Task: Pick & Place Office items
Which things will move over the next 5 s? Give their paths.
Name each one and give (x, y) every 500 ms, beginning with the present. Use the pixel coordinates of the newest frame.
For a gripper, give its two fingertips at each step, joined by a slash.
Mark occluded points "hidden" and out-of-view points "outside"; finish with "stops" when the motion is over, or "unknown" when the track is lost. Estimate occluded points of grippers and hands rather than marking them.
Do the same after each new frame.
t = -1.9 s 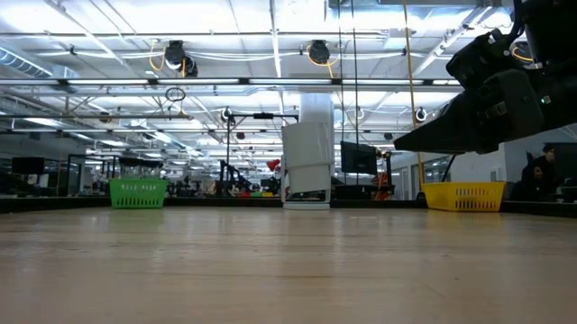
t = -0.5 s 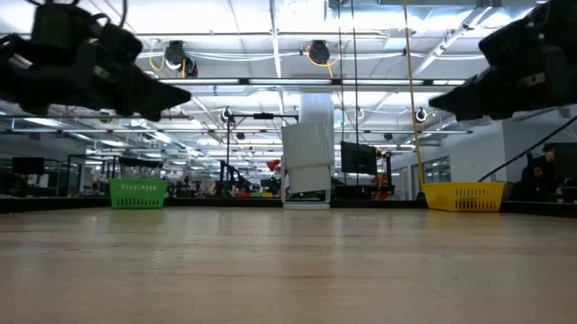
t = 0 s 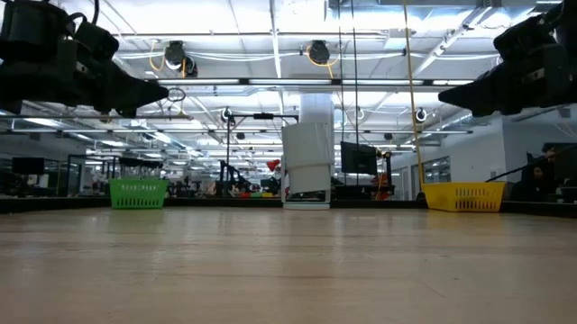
robot's left gripper: (171, 88)/(170, 88) (159, 93)/(159, 93) (154, 96)/(154, 96) stops

